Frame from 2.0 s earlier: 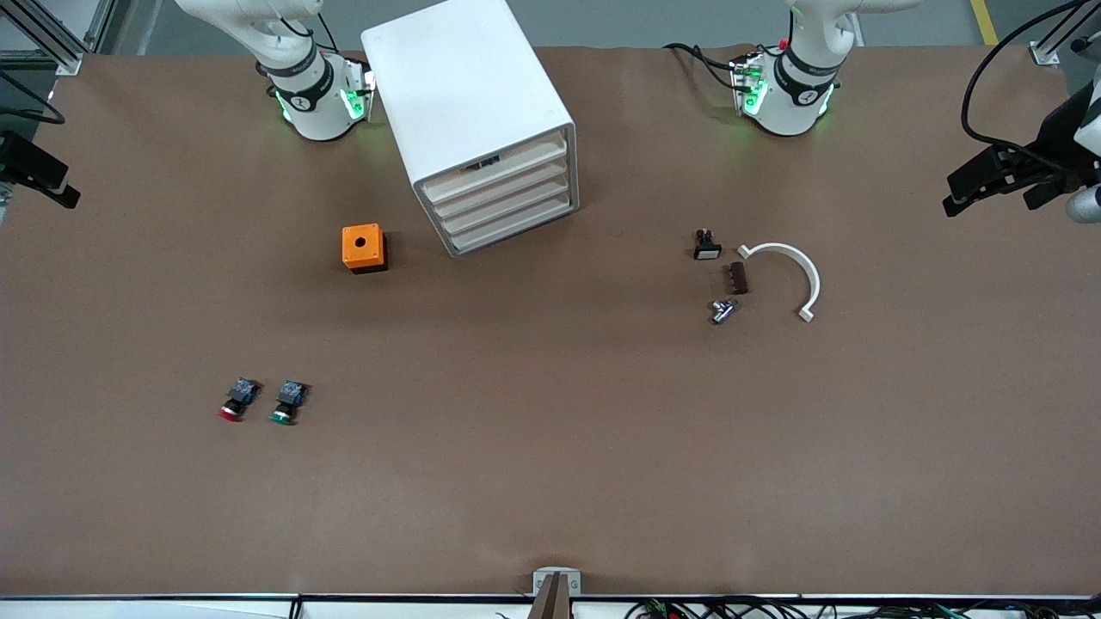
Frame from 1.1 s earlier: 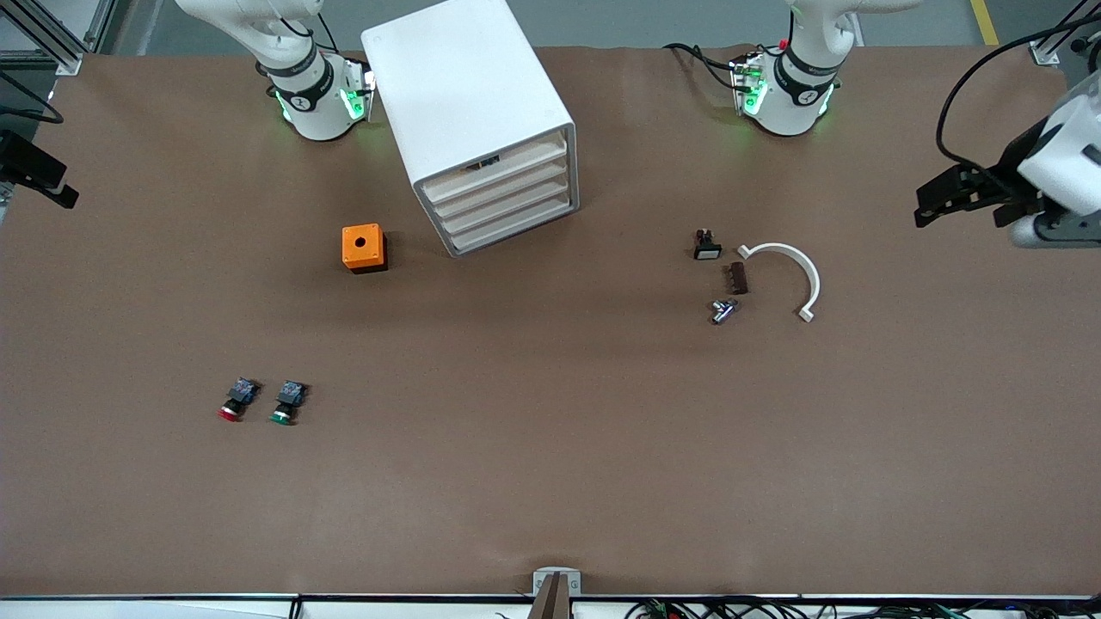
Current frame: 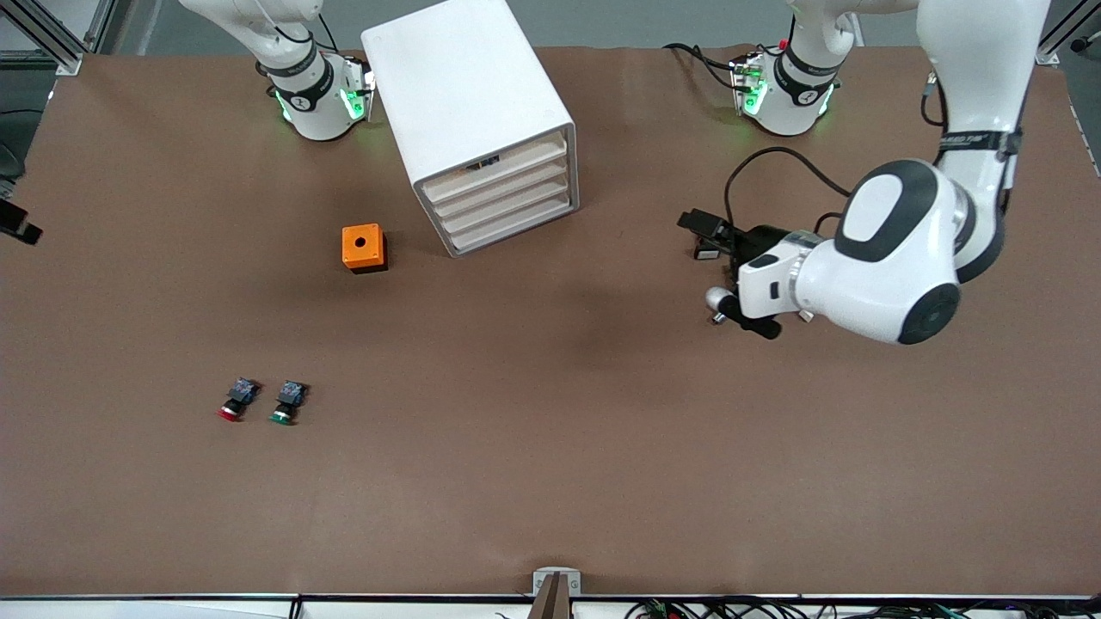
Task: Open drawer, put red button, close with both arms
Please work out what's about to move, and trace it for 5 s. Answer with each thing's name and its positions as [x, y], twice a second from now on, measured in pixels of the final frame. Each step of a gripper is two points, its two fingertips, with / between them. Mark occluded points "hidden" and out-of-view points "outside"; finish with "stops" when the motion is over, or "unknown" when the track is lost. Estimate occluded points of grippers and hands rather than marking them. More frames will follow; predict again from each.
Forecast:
red push button: [239, 399] [239, 399] [239, 399] [239, 399] [239, 399] [239, 399] [238, 399] [233, 403] [200, 420] [169, 402] [232, 351]
white drawer: [483, 153] [483, 153] [483, 153] [483, 153] [483, 153] [483, 153] [483, 153] [483, 153] [488, 162] [496, 178] [502, 189]
robot's left gripper: [682, 220]/[720, 244] [642, 212]/[660, 242] [589, 201]/[602, 228] [534, 186]/[547, 213] [521, 181]/[530, 208] [507, 178]/[515, 205] [495, 174]/[502, 197] [491, 181]/[492, 185] [496, 193]/[497, 196] [511, 212]/[512, 215] [518, 219]/[519, 222]
robot's right gripper: outside/[34, 230] [64, 308]/[120, 320] [139, 362]/[186, 373] [168, 376]/[211, 389] [204, 379]/[242, 398] [218, 380]/[251, 399] [234, 385]/[250, 394] [232, 387]/[248, 395] [203, 406]/[219, 415] [168, 384]/[187, 394] [219, 340]/[237, 355]

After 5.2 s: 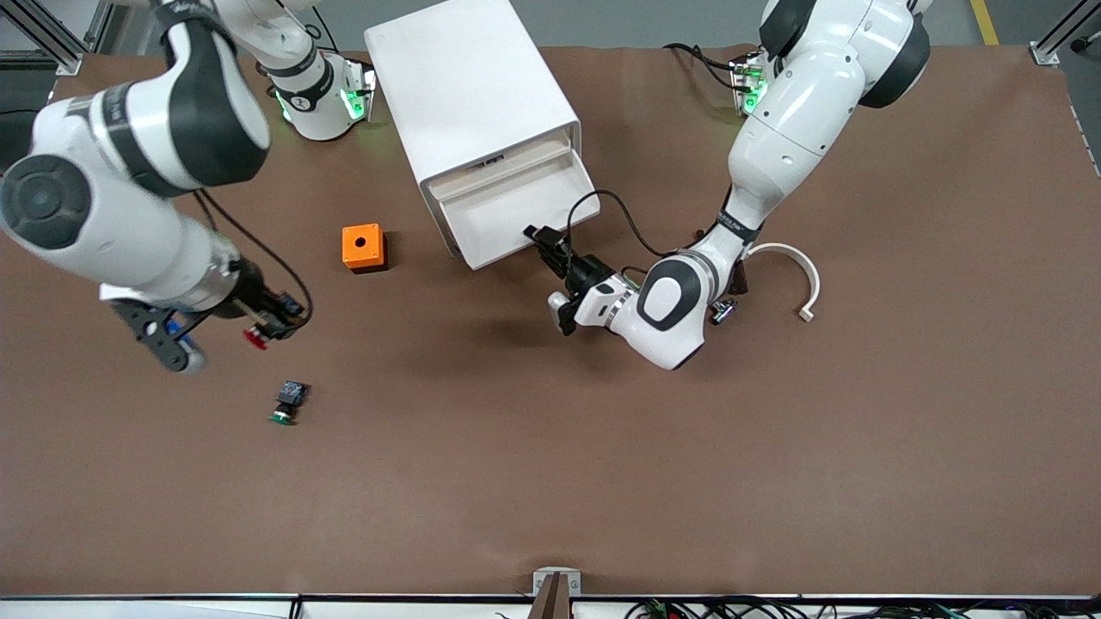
red push button: [272, 323] [355, 286] [415, 265] [464, 247] [490, 236] [501, 238] [502, 237] [502, 234] [502, 234] [502, 234] hidden
white drawer: [504, 194] [507, 201] [507, 201] [507, 201] [507, 201] [507, 201] [507, 201] [507, 201] [507, 201] [501, 189] [489, 165]
robot's left gripper: [523, 227]/[524, 230] [534, 231]/[536, 237] [555, 239]/[563, 258] [605, 267]/[622, 288] [653, 295]/[677, 317] [673, 315]/[703, 339] [653, 323]/[694, 334] [628, 325]/[676, 315] [562, 303]/[607, 284] [514, 262]/[556, 243] [483, 224]/[526, 208]
robot's right gripper: [276, 304]/[293, 321] [367, 263]/[379, 285] [429, 247]/[438, 269] [475, 230]/[483, 249] [496, 220]/[504, 238] [510, 224]/[517, 242] [505, 207]/[519, 242] [410, 153]/[429, 211] [188, 150]/[232, 192] [52, 208]/[113, 221] [40, 226]/[103, 233]

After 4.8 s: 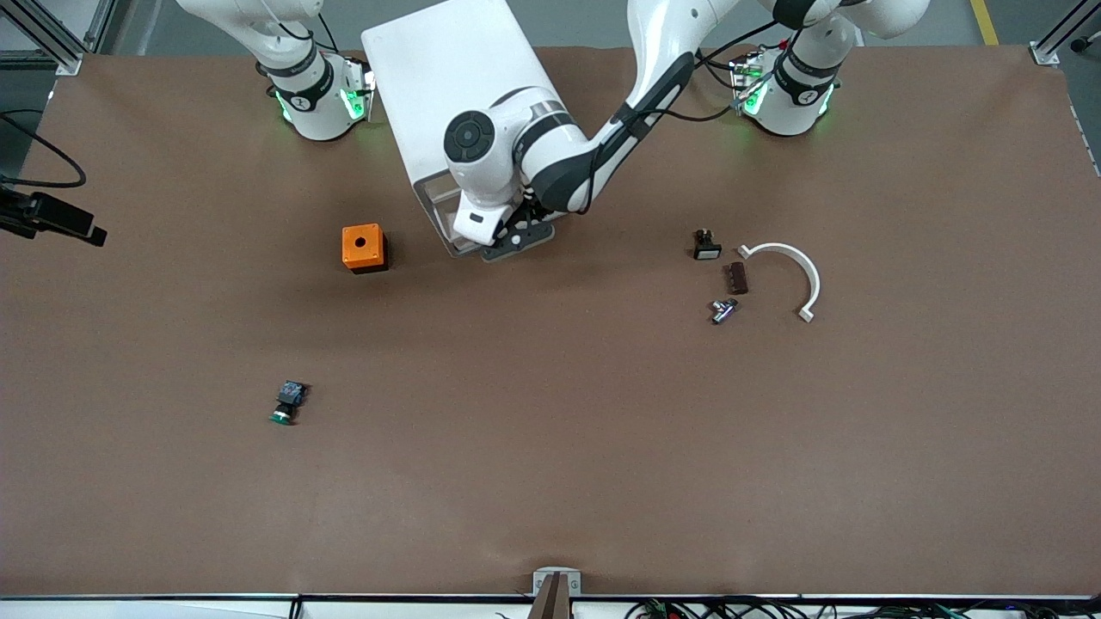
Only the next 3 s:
robot's left gripper: [494, 239]/[537, 222] [477, 219]/[520, 203] [478, 231]/[523, 217] [549, 306]/[600, 300] [680, 337]/[739, 342] [831, 324]/[900, 332] [917, 290]/[993, 296]
robot's right gripper: [40, 226]/[102, 234] [25, 229]/[93, 236] outside/[67, 230] outside/[50, 228] stops

